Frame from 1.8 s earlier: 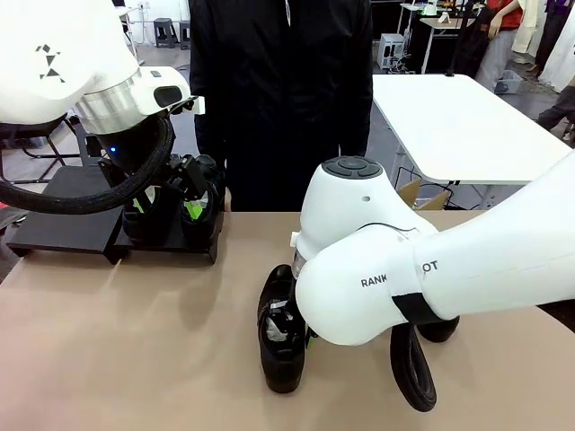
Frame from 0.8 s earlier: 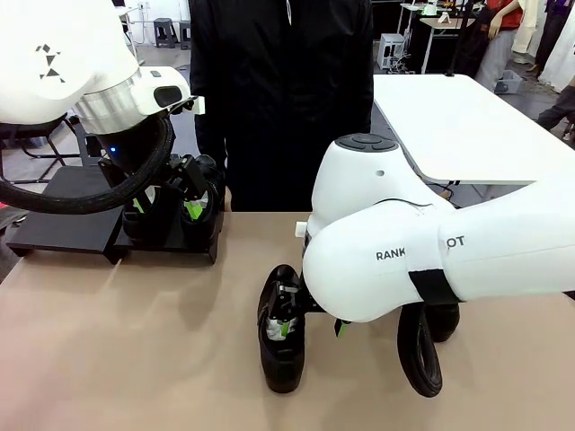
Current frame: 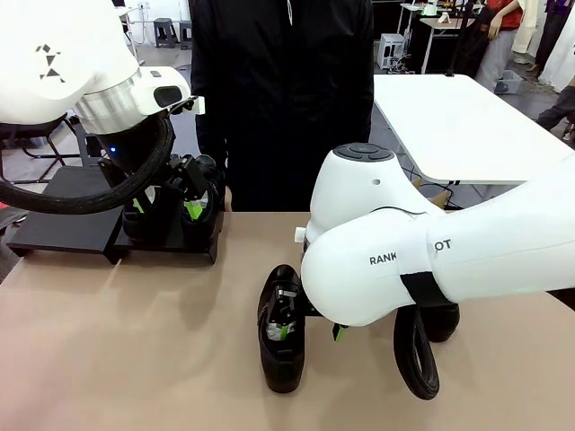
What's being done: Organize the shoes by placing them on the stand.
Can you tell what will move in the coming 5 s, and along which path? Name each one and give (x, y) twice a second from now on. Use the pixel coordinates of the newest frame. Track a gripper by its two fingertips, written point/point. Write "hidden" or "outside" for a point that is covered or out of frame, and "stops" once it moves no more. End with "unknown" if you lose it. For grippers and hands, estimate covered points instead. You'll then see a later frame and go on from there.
black leather shoe: (281, 329) (281, 329) (281, 329) (281, 329) (281, 329) (281, 329) (282, 329) (286, 329) (290, 328) (275, 301) (250, 257)
robot's left gripper: (197, 214)/(151, 207) (202, 217)/(156, 210) (284, 241)/(221, 241) (304, 264)/(241, 263) (335, 314)/(280, 321) (342, 315)/(292, 326) (349, 329)/(299, 336) (336, 335)/(307, 337) (319, 339)/(314, 339) (310, 338)/(309, 338) (305, 294)/(303, 294)
robot's right gripper: (337, 336)/(287, 332) (436, 266)/(386, 243) (498, 254)/(453, 220) stops

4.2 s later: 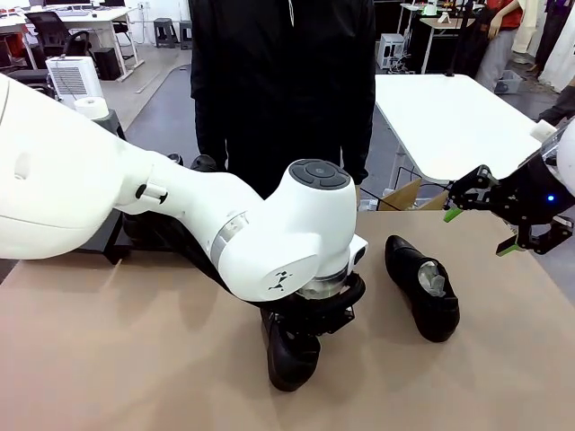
black leather shoe: (290, 328) (265, 284) (240, 239) (225, 214) (192, 191) (136, 154) (120, 153) (105, 151) (64, 147) (55, 169) (51, 180)
robot's left gripper: (316, 339)/(314, 339) (307, 332)/(305, 332) (293, 264)/(291, 264) (238, 213)/(235, 213) (213, 188)/(211, 188) (140, 178)/(138, 178) (138, 175)/(136, 174) (131, 176)/(129, 175) (63, 150)/(62, 150) (65, 181)/(64, 181) (58, 190)/(57, 190)

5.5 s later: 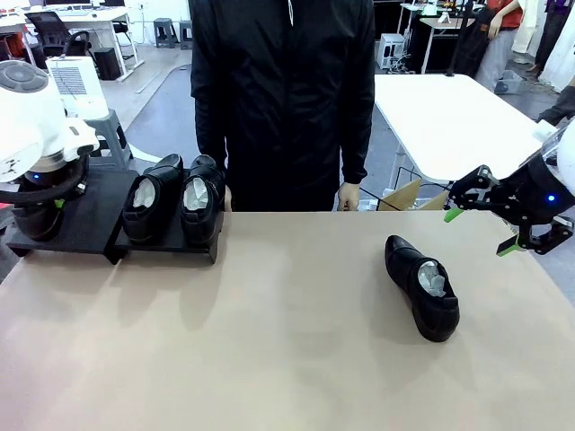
robot's left gripper: (58, 202)/(56, 202) (58, 207)/(55, 207) (68, 208)/(43, 203) (73, 195)/(28, 188) (72, 194)/(26, 186) (74, 185)/(28, 177) (91, 189)/(47, 180) (54, 190)/(4, 181) (87, 216)/(35, 216) (93, 221)/(34, 231) (99, 223)/(40, 232)
robot's right gripper: (497, 251)/(451, 218) (497, 251)/(451, 218) (497, 251)/(451, 218) (497, 251)/(451, 218) (497, 251)/(451, 218) (497, 251)/(451, 218) (497, 251)/(451, 218) (497, 251)/(451, 218) (489, 263)/(440, 234) (441, 269)/(393, 257) (437, 278)/(391, 273)

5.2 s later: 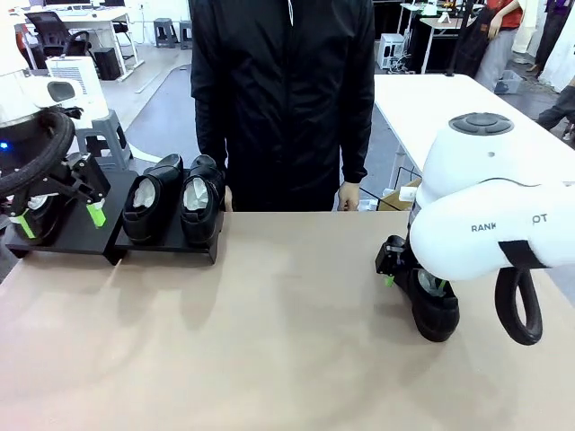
black leather shoe: (423, 288) (423, 288) (423, 288) (422, 288) (421, 267) (375, 284) (325, 323) (317, 337) (314, 342) stops
robot's right gripper: (437, 287)/(391, 283) (425, 295)/(385, 294) (416, 293)/(398, 293) (411, 292)/(409, 292) (411, 272)/(409, 271) (336, 296)/(334, 295) (308, 326)/(305, 326) (309, 345)/(295, 345) (319, 332)/(280, 328) (324, 333)/(271, 325) (326, 334)/(273, 327)

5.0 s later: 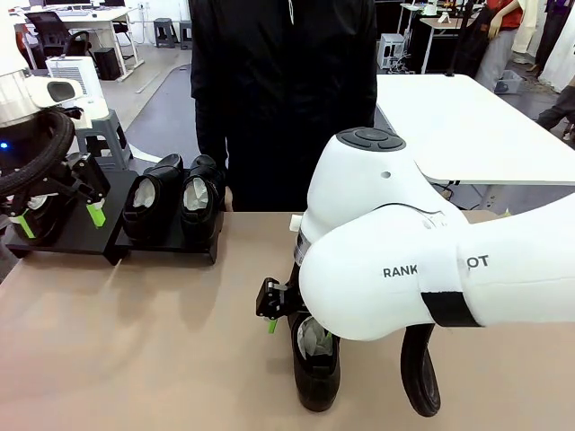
black leather shoe: (314, 342) (314, 342) (314, 342) (314, 342) (314, 342) (314, 342) (314, 342) (314, 342) (317, 342) (316, 342) (275, 292)
robot's left gripper: (99, 223)/(40, 232) (101, 224)/(43, 234) (198, 296)/(125, 319) (216, 305)/(144, 326) (331, 356)/(269, 366) (313, 333)/(260, 333) (318, 345)/(266, 345) (313, 346)/(272, 345) (309, 356)/(295, 356) (301, 354)/(299, 354) (267, 311)/(265, 311)
robot's right gripper: (326, 334)/(273, 327) (363, 297)/(311, 288) (497, 258)/(445, 234) (496, 252)/(444, 230) stops

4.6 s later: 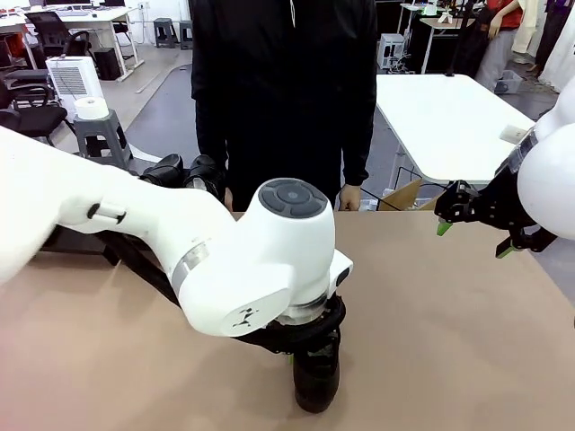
black leather shoe: (315, 342) (265, 279) (221, 256) (197, 231) (128, 165) (90, 174) (95, 184) (90, 185) (96, 194) (93, 200) (93, 201)
robot's left gripper: (299, 355)/(297, 355) (244, 292)/(242, 292) (192, 270)/(190, 270) (181, 244)/(179, 244) (106, 179)/(104, 179) (66, 187)/(64, 187) (75, 197)/(73, 197) (71, 199)/(69, 199) (78, 205)/(76, 205) (81, 205)/(59, 203) (91, 194)/(48, 189)

